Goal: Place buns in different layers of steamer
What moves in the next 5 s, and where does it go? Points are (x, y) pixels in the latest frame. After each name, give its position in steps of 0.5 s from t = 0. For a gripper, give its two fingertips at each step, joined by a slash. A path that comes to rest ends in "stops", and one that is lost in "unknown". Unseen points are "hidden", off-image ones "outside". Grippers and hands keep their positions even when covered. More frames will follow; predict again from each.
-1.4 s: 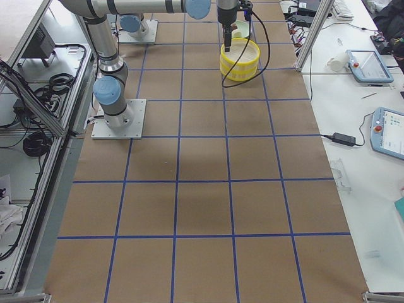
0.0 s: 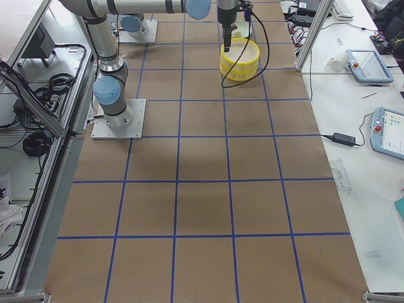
robot's left gripper: (230, 1)/(232, 9) (235, 14)/(238, 21) (236, 23)/(239, 29) (236, 28)/(239, 34) (235, 30)/(238, 36) (235, 30)/(238, 37) (234, 31)/(238, 37) (234, 33)/(237, 38) (237, 30)/(237, 31) (236, 19)/(236, 19) (229, 6)/(229, 7)
robot's right gripper: (226, 39)/(227, 52) (226, 40)/(227, 52) (226, 39)/(227, 52) (226, 40)/(227, 52) (226, 40)/(227, 52) (226, 40)/(227, 52) (226, 40)/(227, 52) (226, 40)/(227, 53) (238, 46)/(237, 59) (244, 52)/(242, 64) (244, 56)/(242, 67)

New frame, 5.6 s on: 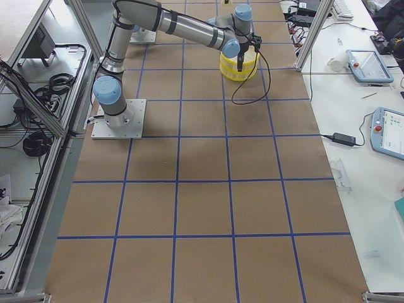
yellow steamer layer: (240, 54) (240, 54) (239, 53) (238, 58) (236, 65) (235, 72) (234, 75) (234, 75) (234, 76) (235, 74) (236, 72)
robot's left gripper: (226, 5)/(226, 6) (225, 6)/(226, 7) (225, 6)/(225, 7) (226, 6)/(226, 7) (229, 11)/(229, 12) (235, 29)/(235, 30) (239, 47)/(239, 48) (239, 54)/(240, 57) (238, 51)/(239, 57) (238, 49)/(239, 55) (238, 32)/(240, 39)
robot's right gripper: (241, 61)/(240, 71) (240, 63)/(239, 72) (240, 67)/(240, 69) (241, 66)/(241, 67) (239, 70)/(239, 71) (237, 88)/(237, 89) (237, 91)/(237, 92) (237, 91)/(237, 92) (237, 90)/(237, 92) (237, 90)/(237, 91) (237, 87)/(237, 88)

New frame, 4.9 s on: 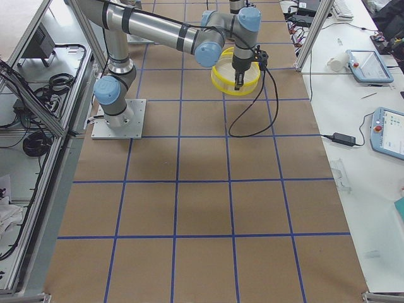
yellow steamer layer: (235, 73) (240, 61) (241, 55) stops
robot's left gripper: (238, 35)/(240, 42) (239, 16)/(240, 24) (234, 17)/(238, 24) (230, 25)/(234, 32) (230, 27)/(234, 35) (231, 30)/(234, 35) (233, 29)/(234, 30) (233, 18)/(234, 19) (233, 12)/(234, 13) stops
robot's right gripper: (237, 88)/(237, 89) (239, 73)/(239, 74) (240, 63)/(240, 64) (239, 63)/(239, 65) (237, 65)/(237, 66) (237, 65)/(237, 67) (237, 66)/(237, 67) (237, 66)/(237, 67) (237, 66)/(236, 67) (237, 65)/(236, 68) (241, 60)/(239, 66)

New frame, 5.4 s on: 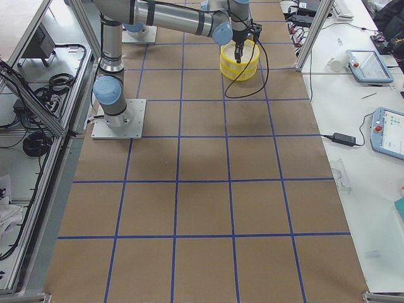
brown bun: hidden hidden (242, 39) (241, 43) (239, 48) (240, 52) (241, 56) stops
robot's left gripper: (233, 16)/(234, 17) (241, 24)/(241, 24) (243, 41)/(244, 41) (242, 51)/(242, 52) (240, 49)/(242, 51) (239, 48)/(242, 50) (233, 33)/(236, 38) (228, 10)/(232, 16) outside outside outside
robot's right gripper: (238, 56)/(236, 63) (223, 45)/(223, 52) (222, 42)/(222, 53) stops

